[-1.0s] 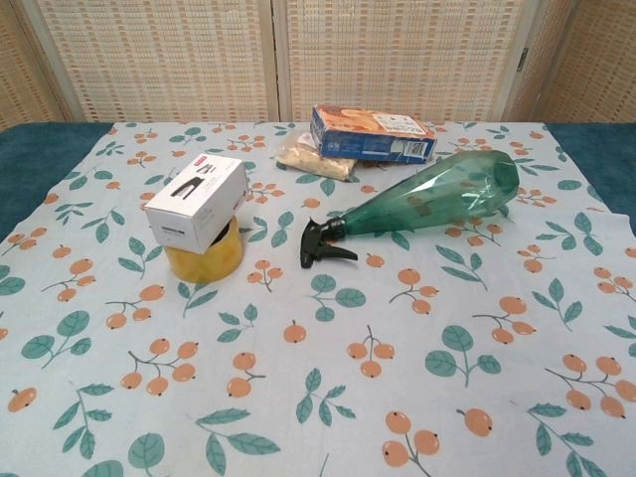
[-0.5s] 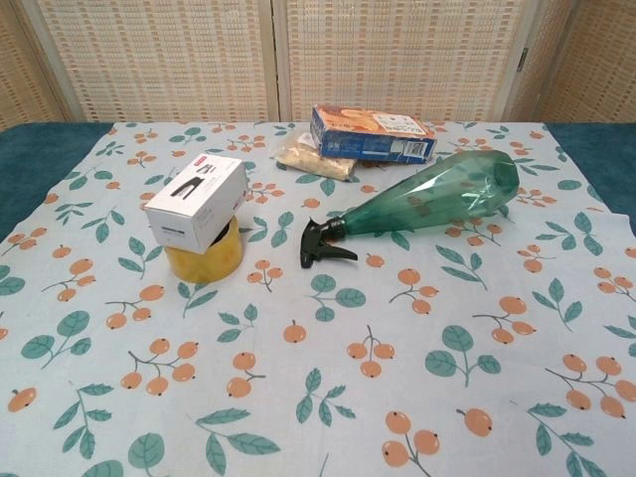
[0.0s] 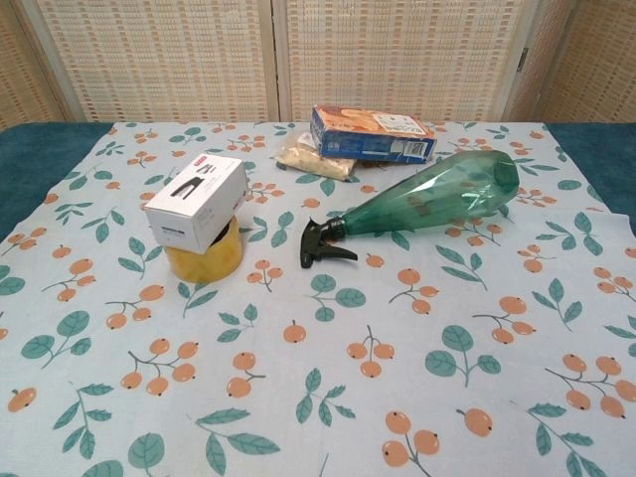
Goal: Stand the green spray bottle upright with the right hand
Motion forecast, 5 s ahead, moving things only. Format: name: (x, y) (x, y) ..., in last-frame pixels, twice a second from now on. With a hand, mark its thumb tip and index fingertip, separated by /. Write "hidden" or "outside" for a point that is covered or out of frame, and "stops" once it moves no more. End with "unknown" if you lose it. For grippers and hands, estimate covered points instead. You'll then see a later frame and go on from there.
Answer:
green spray bottle: (427, 201) (427, 201) (427, 201) (427, 201) (427, 201) (426, 199) (417, 188) (409, 147) (417, 110) (425, 123) (410, 161)
right robot hand: outside (463, 175)/(403, 105) (431, 212)/(384, 154) (408, 232)/(371, 181) (390, 236)/(362, 187) (381, 238)/(369, 197) (370, 218)/(364, 176) (354, 160)/(362, 115) (363, 98)/(385, 56) (404, 73)/(432, 46) (390, 111)/(418, 77)

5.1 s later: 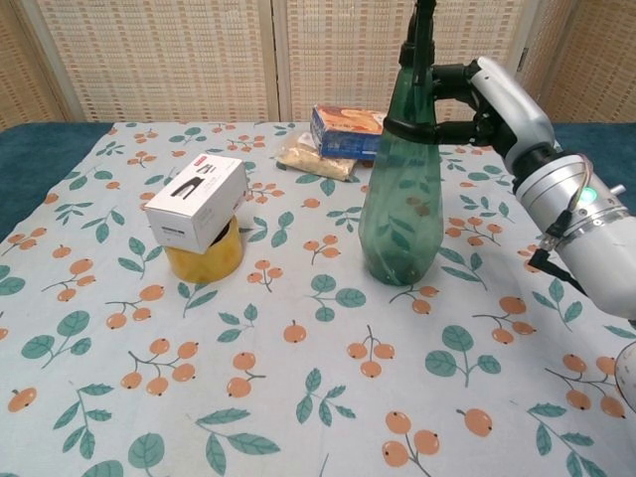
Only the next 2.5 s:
right robot hand: (385, 122)/(412, 85) (379, 133)/(405, 88) (376, 151)/(395, 113) (376, 180)/(381, 140) (405, 192)/(403, 121) outside

